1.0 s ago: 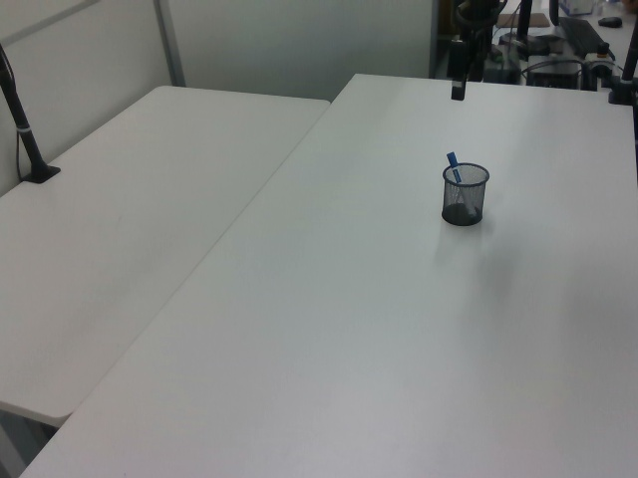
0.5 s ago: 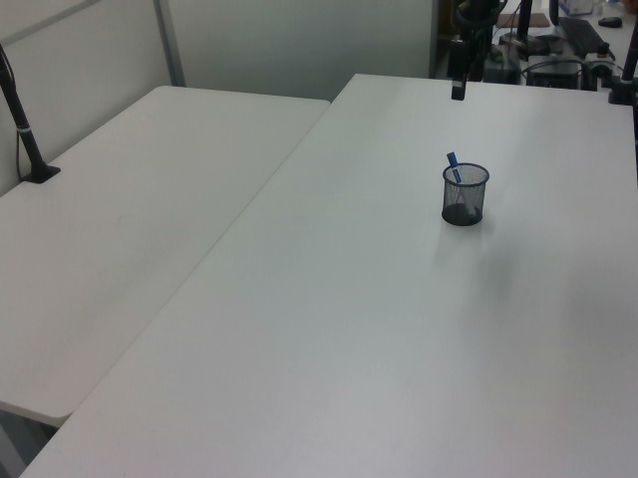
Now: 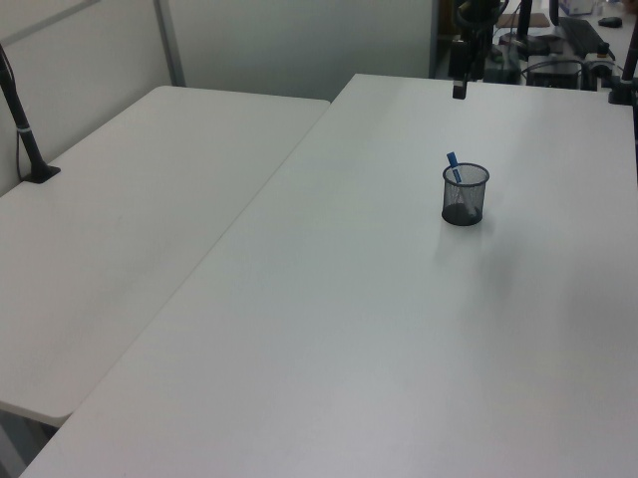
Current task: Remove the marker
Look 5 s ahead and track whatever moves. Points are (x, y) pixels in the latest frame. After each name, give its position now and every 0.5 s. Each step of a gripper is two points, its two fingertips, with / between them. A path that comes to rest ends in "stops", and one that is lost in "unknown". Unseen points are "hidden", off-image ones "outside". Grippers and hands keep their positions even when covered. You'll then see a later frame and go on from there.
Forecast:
blue and white marker: (463, 184) (463, 184) (463, 184) (463, 184) (463, 184) (461, 186) (461, 183) (461, 165) (463, 146) (465, 163) (459, 211)
gripper: (476, 79)/(460, 97) (483, 76)/(471, 95) (475, 112)/(468, 129) (463, 135)/(458, 148) (456, 152)/(452, 165) (451, 162)/(448, 170) (450, 163)/(448, 167) (449, 144)/(447, 148) (456, 111)/(455, 115) (451, 141)/(450, 146) (443, 191)/(442, 195)

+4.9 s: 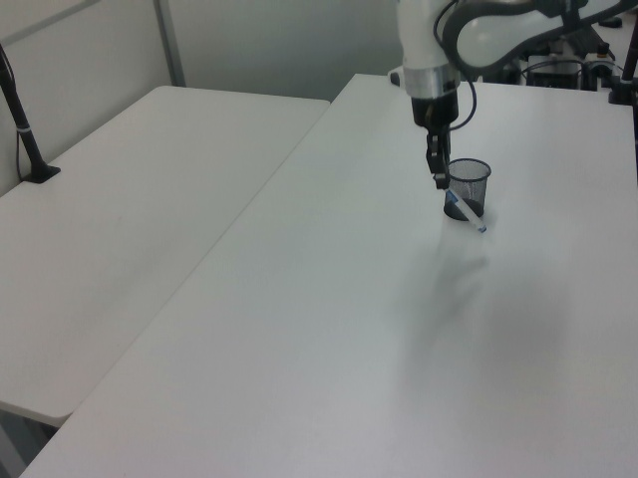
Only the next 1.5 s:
blue and white marker: (462, 205) (446, 236) (443, 251) (442, 260)
gripper: (444, 183)/(443, 187) (430, 214)/(429, 220) (427, 197)/(419, 219) (446, 122)/(434, 146)

